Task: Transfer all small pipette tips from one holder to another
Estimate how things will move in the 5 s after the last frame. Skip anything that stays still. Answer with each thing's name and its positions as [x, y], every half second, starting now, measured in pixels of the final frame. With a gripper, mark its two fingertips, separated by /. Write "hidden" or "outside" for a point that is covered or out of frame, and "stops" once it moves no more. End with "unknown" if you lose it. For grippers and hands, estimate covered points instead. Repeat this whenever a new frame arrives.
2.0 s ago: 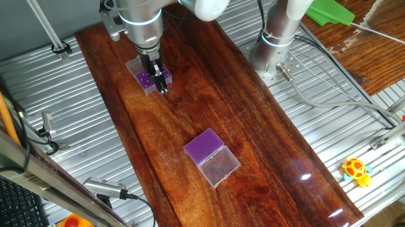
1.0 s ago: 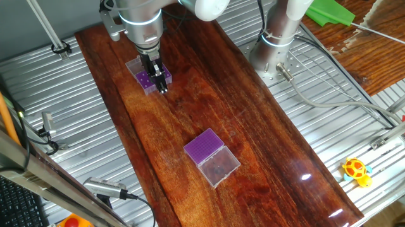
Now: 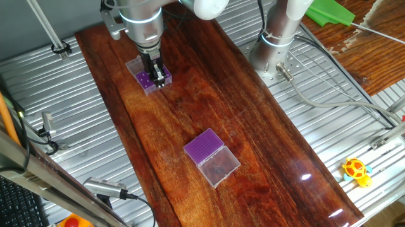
gripper: [160, 88]/[155, 79] [157, 84]/[157, 83] [158, 83]/[158, 83] [160, 83]/[160, 83] [154, 80]/[154, 80] [144, 81]/[144, 81] [143, 80]/[143, 80] [143, 81]/[143, 81] [143, 82]/[140, 79] [144, 84]/[141, 81] [146, 85]/[143, 82]

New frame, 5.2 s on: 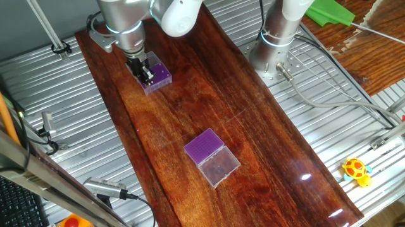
small clear pipette tip: [146, 86] [146, 86] [147, 86] [147, 85] [147, 79] [148, 85] [151, 92] [154, 98] [154, 100] [162, 106] [175, 117]
gripper: [147, 85]/[144, 83] [148, 86]/[145, 83] [148, 86]/[145, 84] [147, 85]/[146, 84] [147, 79]/[146, 78] [145, 83]/[144, 82] [152, 97]/[151, 96] [152, 97]/[152, 97] [152, 97]/[152, 97] [156, 101]/[155, 101] [171, 116]/[170, 116]

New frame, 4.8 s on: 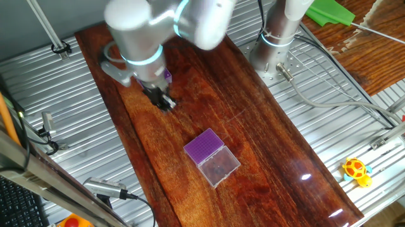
small clear pipette tip: [170, 112] [182, 125] [182, 125] [197, 127] [206, 135] [211, 139] [215, 142] [218, 144] stops
gripper: [165, 111]/[164, 110] [176, 122]/[176, 121] [176, 122]/[176, 121] [191, 127]/[190, 126] [199, 133]/[199, 132] [205, 138]/[204, 138] [208, 140]/[208, 139] [212, 139]/[211, 139] stops

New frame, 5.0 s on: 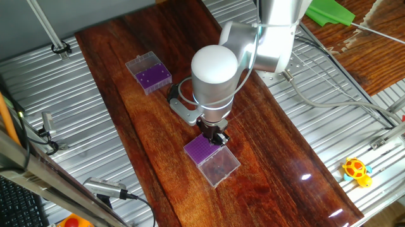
gripper: [212, 142]/[212, 141] [213, 142]/[212, 141] [214, 142]/[214, 141] [214, 142]/[214, 142] [215, 144]/[214, 143] [216, 146]/[212, 143] [204, 135]/[200, 131] [188, 121]/[184, 118] [187, 120]/[183, 118] [186, 119]/[185, 119] [176, 109]/[176, 109]

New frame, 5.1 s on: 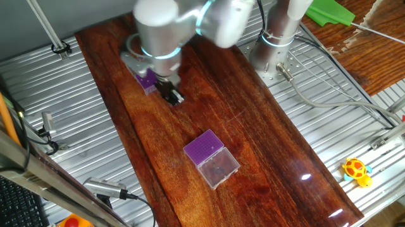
gripper: [169, 103]/[169, 103] [163, 97]/[163, 97] [159, 94]/[159, 94] [145, 82]/[145, 82] [147, 78]/[147, 78] [150, 80]/[147, 78] stops

